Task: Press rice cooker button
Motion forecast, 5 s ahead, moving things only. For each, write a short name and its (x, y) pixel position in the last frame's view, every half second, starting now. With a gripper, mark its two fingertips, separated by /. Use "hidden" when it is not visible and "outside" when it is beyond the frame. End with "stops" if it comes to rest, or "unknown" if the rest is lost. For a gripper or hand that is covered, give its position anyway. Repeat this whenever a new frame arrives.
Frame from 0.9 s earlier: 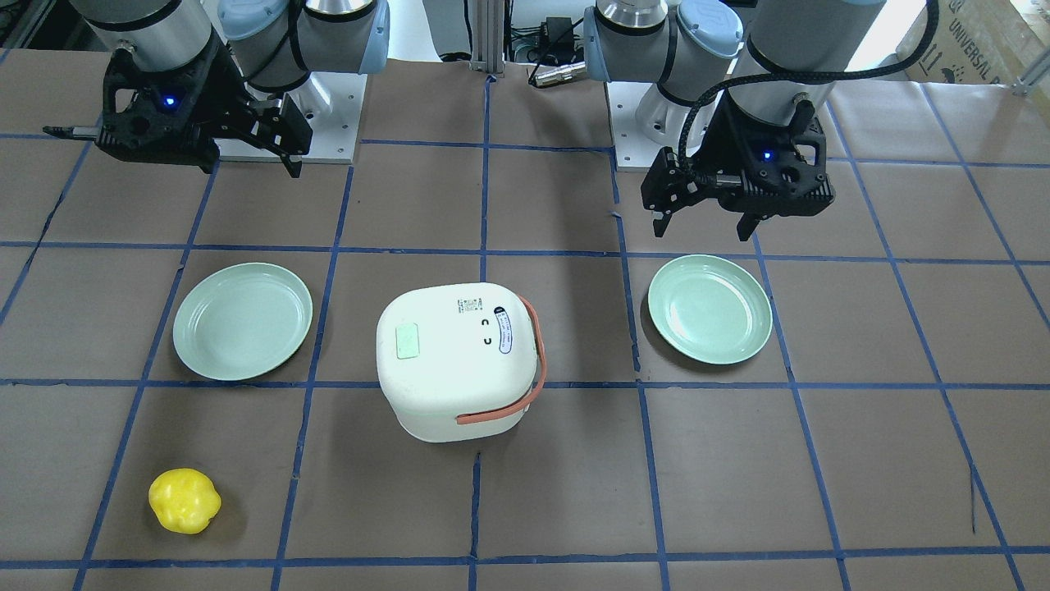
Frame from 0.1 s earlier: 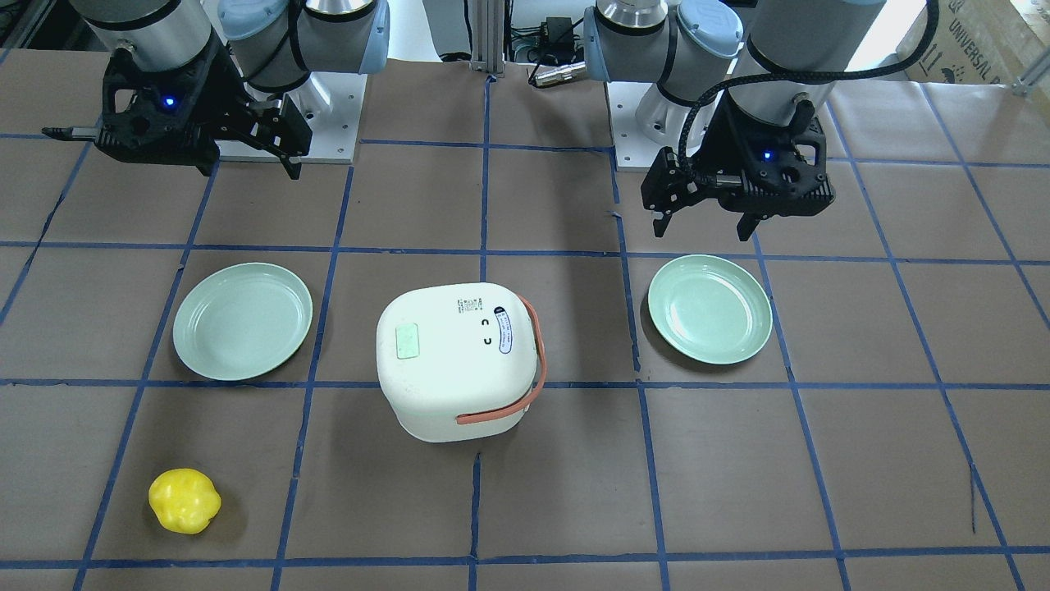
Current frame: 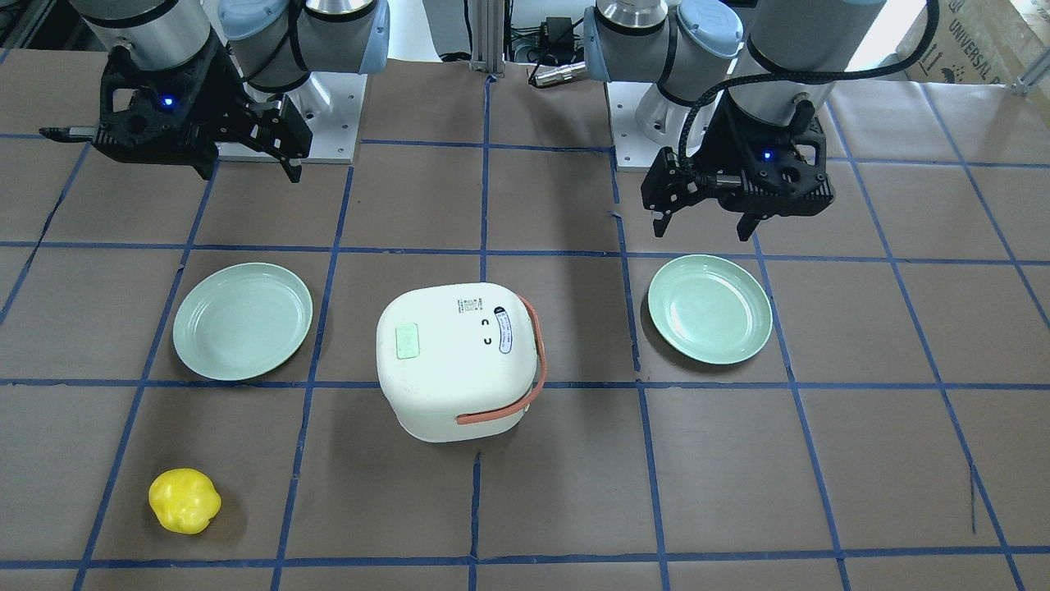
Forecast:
white rice cooker lid: (456, 345) (456, 345) (456, 345) (456, 345) (456, 345) (456, 345) (456, 345) (456, 345) (460, 335) (463, 326) (486, 313)
robot's right gripper: (295, 177)/(214, 173) (302, 186)/(222, 185) (352, 239)/(272, 241) (390, 290)/(360, 292) (399, 332)/(398, 332) (407, 336)/(406, 336) (405, 340)/(404, 340) (406, 340)/(405, 340) (407, 341)/(406, 341) (399, 316)/(382, 317) (394, 257)/(311, 260)

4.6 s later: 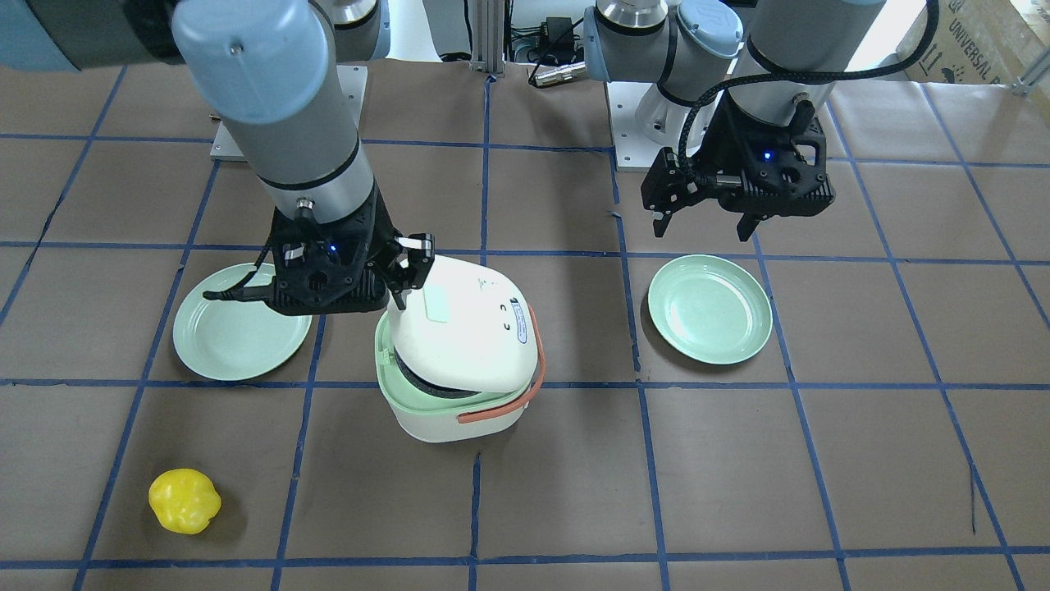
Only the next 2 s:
white rice cooker lid: (464, 323) (492, 311) (519, 298) stops
robot's right gripper: (400, 303)/(369, 305) (385, 241)/(294, 244) (342, 194)/(251, 192) (291, 170)/(205, 165) (283, 178)/(197, 172)

